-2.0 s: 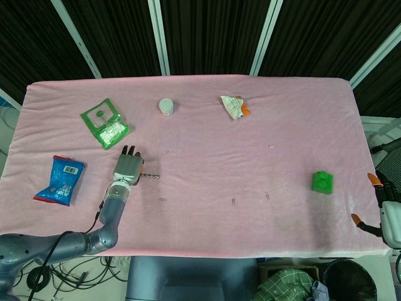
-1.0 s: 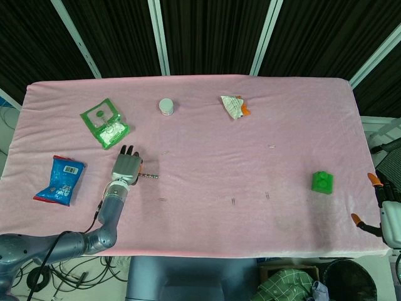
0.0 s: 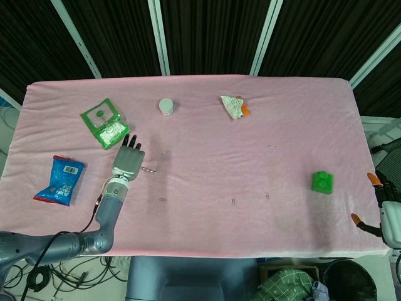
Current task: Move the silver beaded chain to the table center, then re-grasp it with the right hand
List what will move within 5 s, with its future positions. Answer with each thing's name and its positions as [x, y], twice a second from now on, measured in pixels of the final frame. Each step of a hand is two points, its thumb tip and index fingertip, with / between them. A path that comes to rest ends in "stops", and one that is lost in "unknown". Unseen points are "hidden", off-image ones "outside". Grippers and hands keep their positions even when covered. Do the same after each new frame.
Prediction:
silver beaded chain: [145, 169] [141, 157] [147, 148] [157, 149] [155, 150] [150, 152] [139, 163] [141, 180] [142, 188] [149, 194] [154, 194]
metal paper clip: [165, 152] [165, 152] [166, 152] [166, 152] [165, 152] [160, 155] [148, 168] [150, 185] [150, 193] [157, 199] [162, 199]
left robot hand: [135, 168]/[137, 164] [135, 158]/[137, 154] [144, 149]/[146, 145] [154, 150]/[155, 147] [152, 151]/[154, 147] [147, 153]/[149, 149] [136, 164]/[138, 160] [139, 180]/[141, 177] [140, 189]/[143, 185] [147, 194]/[150, 190] [153, 194]/[155, 191]
right robot hand: [352, 214]/[368, 174] [353, 214]/[370, 174] [356, 214]/[373, 174] [359, 213]/[378, 173] [359, 214]/[378, 173] [357, 214]/[375, 174] [354, 214]/[370, 174] [355, 214]/[371, 174] [356, 214]/[372, 174] stops

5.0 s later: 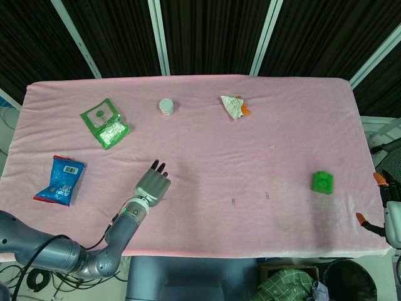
silver beaded chain: [154, 194] [161, 182] [176, 169] [190, 173] [212, 176] [232, 179] [229, 179] [227, 179] [224, 176] stops
metal paper clip: [162, 199] [169, 186] [184, 172] [198, 176] [219, 177] [239, 181] [236, 181] [234, 181] [231, 182] stops
metal paper clip: [163, 199] [172, 186] [187, 171] [201, 174] [222, 176] [242, 181] [238, 180] [236, 182] [232, 183] stops
left robot hand: [153, 194]/[155, 191] [160, 184]/[163, 180] [176, 171]/[178, 167] [192, 176]/[194, 172] [214, 178]/[216, 175] [234, 182]/[236, 179] [232, 182]/[234, 179] [224, 181]/[226, 177] [213, 178]/[219, 167] [199, 177]/[209, 159] [164, 161]/[176, 139]
right robot hand: [357, 213]/[374, 173] [357, 213]/[375, 173] [357, 214]/[375, 174] [358, 213]/[376, 173] [360, 213]/[378, 173] [365, 213]/[385, 173] [363, 213]/[383, 172] [363, 213]/[383, 172] [363, 213]/[383, 172] [364, 213]/[383, 173] [364, 214]/[380, 174]

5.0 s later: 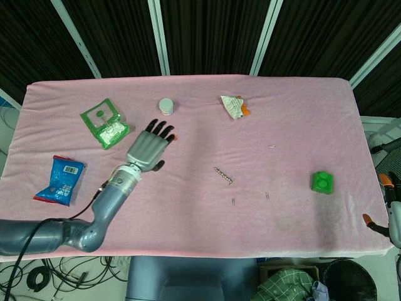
left robot hand: [164, 161]/[176, 139] [91, 173]/[98, 146] [43, 202]/[42, 174] [31, 209]/[27, 180] [26, 208]/[20, 179] stops
right robot hand: [364, 214]/[380, 174] [362, 215]/[377, 175] [357, 216]/[372, 176] [342, 213]/[356, 172] [300, 196]/[308, 155] [248, 182]/[253, 155] [228, 170]/[232, 152] [216, 169]/[221, 157] [215, 172]/[219, 160] [216, 171]/[219, 162] [213, 172]/[217, 165]

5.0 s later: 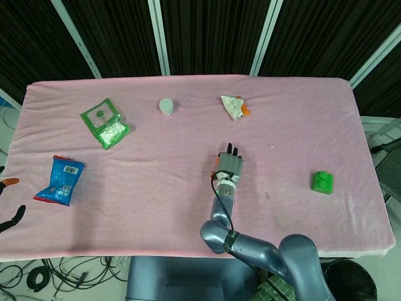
right robot hand: [213, 172]/[217, 165] [214, 172]/[217, 167] [212, 172]/[214, 167] [212, 173]/[214, 169] [213, 174]/[216, 170] [215, 175]/[217, 171] [214, 176]/[216, 172] stops

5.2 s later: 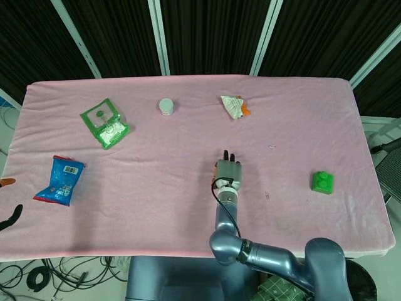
silver beaded chain: hidden [226, 189] [227, 198] [226, 197] [225, 194] [227, 193] [229, 191] [232, 180] [240, 158] [248, 147] [258, 142]
metal paper clip: hidden [233, 201] hidden hidden hidden hidden hidden hidden [248, 166] [253, 157] hidden
left robot hand: [21, 205]/[15, 180] [19, 204]/[14, 180] [18, 204]/[12, 180] [17, 204]/[11, 180] [17, 204]/[10, 180] [16, 204]/[9, 181] [16, 204]/[9, 181] [15, 204]/[8, 181] [13, 204]/[4, 181] stops
right robot hand: [213, 179]/[215, 175] [217, 187]/[219, 183] [217, 196]/[219, 192] [216, 194]/[218, 190] [216, 191]/[218, 187] [218, 191]/[220, 187] [220, 188]/[222, 184] [224, 176]/[226, 173] [233, 155]/[235, 152] [241, 145]/[243, 142] [251, 140]/[253, 137]

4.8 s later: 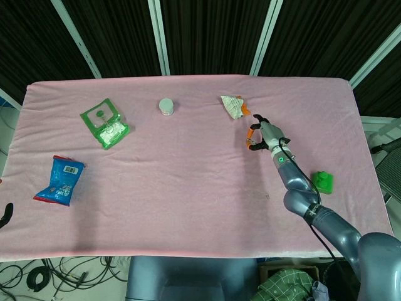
silver beaded chain: [254, 144] [267, 140] [270, 141] [267, 141] [268, 142] [270, 142] [267, 150] [261, 174] [266, 189] [268, 193] [265, 193]
metal paper clip: hidden hidden hidden hidden hidden hidden hidden [266, 183] [272, 192] [273, 195] [271, 195]
left robot hand: [11, 203]/[1, 181] [12, 204]/[2, 182] [13, 204]/[4, 182] [13, 204]/[4, 182] [13, 204]/[5, 182] [15, 204]/[7, 182] [15, 204]/[7, 182] [15, 205]/[7, 182] [16, 206]/[9, 182] [20, 208]/[15, 184] [21, 208]/[14, 182]
right robot hand: [247, 141]/[248, 138] [261, 138]/[261, 135] [264, 139]/[265, 136] [261, 138]/[262, 135] [262, 140]/[263, 137] [264, 140]/[265, 136] [260, 147]/[261, 144] [254, 173]/[254, 169] [259, 189]/[259, 185] stops

